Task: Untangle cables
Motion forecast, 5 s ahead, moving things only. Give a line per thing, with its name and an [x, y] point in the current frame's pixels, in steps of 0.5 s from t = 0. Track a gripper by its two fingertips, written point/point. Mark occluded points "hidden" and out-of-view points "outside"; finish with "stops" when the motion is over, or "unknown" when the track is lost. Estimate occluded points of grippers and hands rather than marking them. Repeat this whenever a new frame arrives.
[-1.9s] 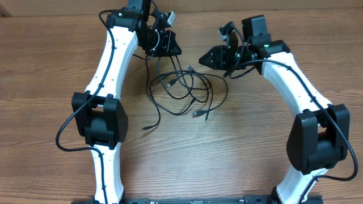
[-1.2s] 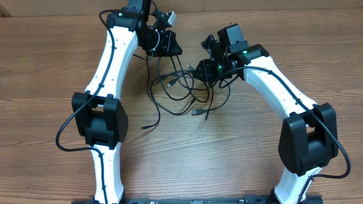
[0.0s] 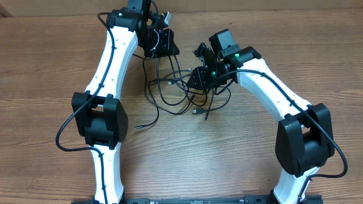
black cable with silver plugs: [167, 93] [168, 93] [168, 92] [168, 91] [169, 90] [172, 84] [178, 72] [182, 63] [187, 58] [194, 57] [199, 54]
thin black cable with dark plugs: [196, 90] [197, 90] [197, 89] [196, 87] [196, 86] [199, 85] [206, 82] [209, 82] [210, 84] [211, 86] [213, 85]
black cable with large USB plug: [180, 85] [181, 84] [182, 83] [183, 81] [184, 80] [186, 79] [190, 75] [191, 75] [191, 82] [190, 88] [192, 86]
robot's left gripper: [177, 52]/[178, 52] [176, 51]/[176, 51] [175, 51]/[176, 50] [175, 51]/[176, 50] [175, 51]/[176, 51] [175, 53]/[176, 52] [163, 60]/[184, 50] [164, 60]/[183, 52] [149, 65]/[173, 56] [149, 61]/[169, 52] [174, 54]/[186, 54]
robot's right gripper: [190, 85]/[197, 84] [190, 90]/[198, 89] [187, 83]/[194, 82] [183, 70]/[191, 67] [184, 61]/[192, 58] [189, 56]/[190, 55] [200, 32]/[200, 32] [198, 22]/[198, 22] [203, 13]/[203, 13] outside outside

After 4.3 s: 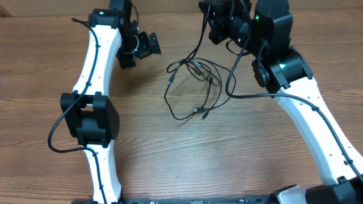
black cable with silver plugs: [192, 58] [197, 55] [202, 53] [199, 46] [195, 37] [199, 44] [203, 39] [208, 39] [212, 42] [215, 49] [217, 46]
thin black cable with dark plugs: [210, 87] [212, 85] [214, 84] [210, 78] [204, 71] [203, 72] [210, 73] [216, 77] [220, 83] [221, 84] [218, 88]
black cable with large USB plug: [189, 88] [191, 86] [194, 84] [193, 79] [192, 73] [192, 72] [194, 69] [195, 69] [196, 72] [199, 80] [206, 85]
robot's left gripper: [138, 64]/[161, 53] [165, 54]/[178, 51] [186, 56]/[195, 58] [174, 63]/[186, 64] [152, 70]/[172, 69] [139, 74]/[163, 73] [130, 71]/[156, 68] [143, 40]/[170, 38] [136, 64]/[164, 64] [139, 88]/[165, 89] [159, 85]/[178, 87]
robot's right gripper: [204, 3]/[204, 3] outside outside outside outside outside outside outside outside outside outside

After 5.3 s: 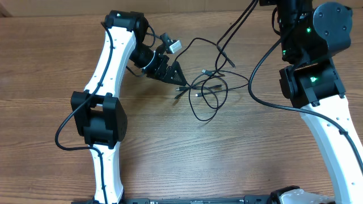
black cable with silver plugs: [218, 42] [220, 39] [226, 35] [240, 39] [253, 37] [291, 37] [327, 56] [327, 68] [325, 72] [324, 77] [327, 78]
thin black cable with dark plugs: [214, 92] [210, 91] [203, 88] [184, 82] [172, 78] stops
black cable with large USB plug: [208, 87] [206, 84] [204, 77] [195, 68] [189, 62] stops
robot's left gripper: [173, 80]/[186, 83] [202, 78]/[208, 82] [178, 74]/[178, 74] [138, 67]/[138, 67] [132, 69]/[132, 68] [130, 68]/[130, 68] [130, 68]/[131, 68] [130, 68]/[131, 68] [130, 68]/[131, 68] [130, 68]/[132, 68] [133, 68]/[135, 67]
robot's right gripper: outside outside outside outside outside outside outside outside outside outside [347, 72]/[353, 78]

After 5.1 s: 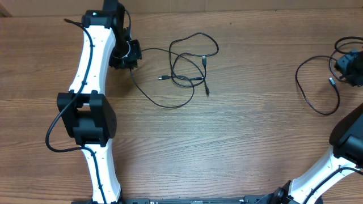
thin black cable with dark plugs: [172, 78] [174, 78] [175, 78] [175, 77] [176, 77] [176, 77] [178, 76] [179, 77] [183, 77] [187, 77] [191, 77]
robot's left gripper: [135, 67]/[137, 67] [146, 66]/[148, 66] [148, 65]/[148, 65] [149, 62]/[149, 62] [148, 60]/[150, 59] [148, 60]/[150, 59] [154, 60]/[156, 59] [159, 60]/[160, 59] [163, 58]/[164, 58] [164, 59]/[164, 59] [155, 65]/[168, 54]
robot's right gripper: [339, 70]/[348, 79] [312, 66]/[325, 78] [270, 60]/[285, 69] [214, 62]/[231, 66] [175, 70]/[192, 68] [154, 76]/[169, 71] [151, 76]/[162, 71] [152, 73]/[161, 70] [155, 71]/[160, 69] [160, 71]/[160, 71] [174, 71]/[174, 71]

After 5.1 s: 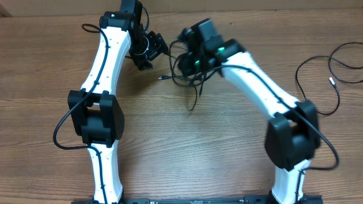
thin black cable with dark plugs: [192, 77] [204, 58] [214, 52] [222, 54] [223, 54] [223, 54] [223, 56] [225, 56] [227, 55] [235, 55] [252, 46]
black cable with large USB plug: [189, 62] [190, 61] [193, 60] [196, 60] [196, 60] [196, 60] [191, 63] [180, 64] [169, 64] [159, 65] [162, 62]
robot's left gripper: [153, 66]/[169, 53] [156, 61]/[157, 60] [157, 64]/[167, 60] [168, 65]/[182, 59] [172, 68]/[181, 65] [168, 66]/[180, 62] [169, 70]/[169, 70] [136, 57]/[136, 56] [131, 63]/[131, 63] [115, 68]/[115, 68] [118, 68]/[118, 68]
robot's right gripper: [181, 66]/[181, 66] [209, 41]/[209, 41] [237, 29]/[237, 29] [250, 36]/[250, 36] [250, 36]/[250, 36] [250, 36]/[250, 36] [249, 35]/[249, 35] [249, 35]/[249, 35] [253, 33]/[253, 33] [269, 32]/[269, 32] [292, 3]/[292, 3]

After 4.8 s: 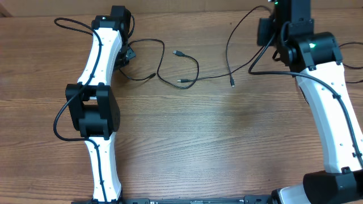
thin black cable with dark plugs: [237, 53] [275, 37] [300, 55] [319, 74] [316, 86] [315, 92] [315, 96] stops
black cable with large USB plug: [160, 64] [166, 60] [166, 60] [166, 60] [166, 60] [166, 59] [168, 59] [175, 59] [185, 60] stops
robot's left gripper: [117, 68]/[117, 68] [119, 68]/[119, 68] [120, 68]/[120, 68] [121, 67]/[121, 66] [121, 67]/[121, 66] [122, 66]/[122, 66] [124, 66]/[124, 66] [146, 64]/[147, 64] [159, 63]/[161, 62] [166, 59]/[168, 57] [134, 59]/[140, 53]
robot's right gripper: [276, 23]/[276, 23] outside [348, 13]/[348, 13] outside [361, 75]/[361, 75] outside [362, 83]/outside [322, 61]/[339, 78] [276, 55]/[297, 65] [243, 53]/[265, 58] [212, 45]/[230, 42]

